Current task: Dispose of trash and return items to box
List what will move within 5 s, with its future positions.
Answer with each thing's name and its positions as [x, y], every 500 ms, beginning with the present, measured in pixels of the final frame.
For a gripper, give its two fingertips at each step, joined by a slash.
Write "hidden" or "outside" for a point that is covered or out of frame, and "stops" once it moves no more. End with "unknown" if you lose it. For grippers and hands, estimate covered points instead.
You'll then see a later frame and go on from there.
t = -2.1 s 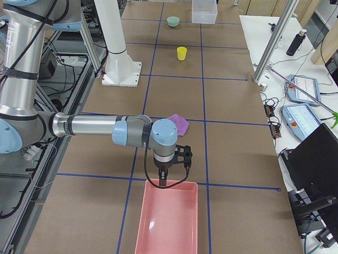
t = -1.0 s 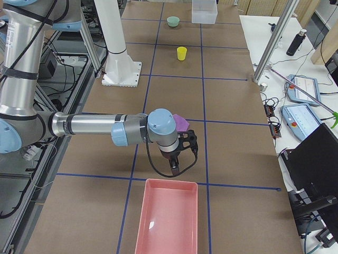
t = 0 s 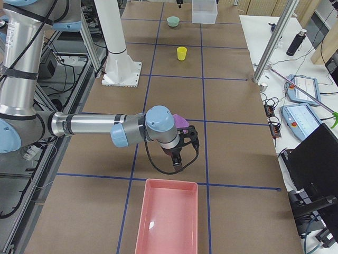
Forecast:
pale green bowl: [173, 22] [173, 22] [173, 22] [174, 21] [175, 20] [176, 20] hidden hidden hidden hidden [199, 8]
robot's left gripper: [182, 7]/[180, 11] [176, 17]/[175, 21] [175, 22]/[173, 27] [174, 27]/[173, 28] [174, 25]/[174, 26] [179, 19]/[179, 20] [189, 13]/[189, 13] [199, 4]/[199, 4] [203, 6]/[203, 6] [200, 9]/[200, 9] [198, 9]/[198, 10]

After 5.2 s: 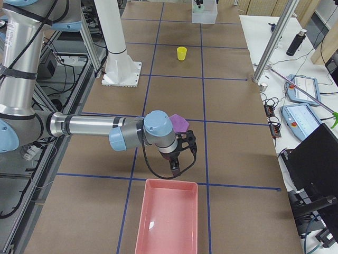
yellow cup: [182, 53] [182, 53] [182, 53] [182, 53] [182, 53] [182, 53] [182, 52] [185, 47] [188, 42] [195, 25] [202, 8]
robot's left gripper: [201, 7]/[199, 11] [203, 1]/[202, 6] [196, 15]/[196, 19] [187, 35]/[188, 40] [183, 44]/[183, 50] [179, 49]/[180, 54] [179, 52]/[179, 53] [185, 45]/[185, 45] [192, 27]/[192, 27] [199, 7]/[199, 7] [204, 4]/[204, 4]

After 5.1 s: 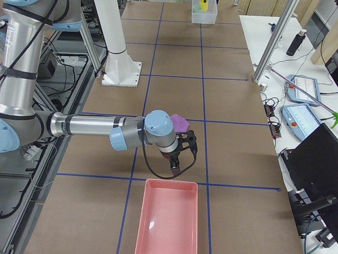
yellow cup: [204, 5] [203, 11] [202, 13] stops
purple cloth: [175, 125] [175, 125] [175, 125] [175, 125] [175, 125] [175, 125] [175, 125] [175, 126] [175, 127] [175, 126] [178, 135]
robot's left gripper: [204, 5]/[204, 5] [203, 13]/[203, 13] [204, 11]/[202, 14] outside/[204, 4] outside outside stops
robot's right gripper: [176, 154]/[179, 172] [176, 153]/[180, 172] [176, 153]/[179, 172] [177, 150]/[179, 168] [180, 131]/[181, 149] [181, 114]/[180, 128] [180, 104]/[179, 116] [180, 113]/[179, 119] [177, 121]/[177, 125] [178, 119]/[178, 119] [183, 121]/[183, 122]

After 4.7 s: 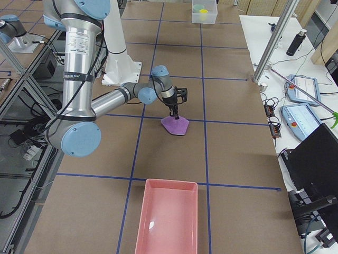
purple cloth: [175, 125] [180, 142] [184, 158] [181, 175] [177, 192] [174, 208] stops
robot's right gripper: [180, 118]/[180, 118] [186, 128]/[186, 128] [188, 159]/[188, 159] [181, 181]/[182, 182] [181, 176]/[183, 184] [181, 160]/[184, 179] [173, 174]/[174, 195] [175, 170]/[177, 189] [178, 161]/[181, 179] stops

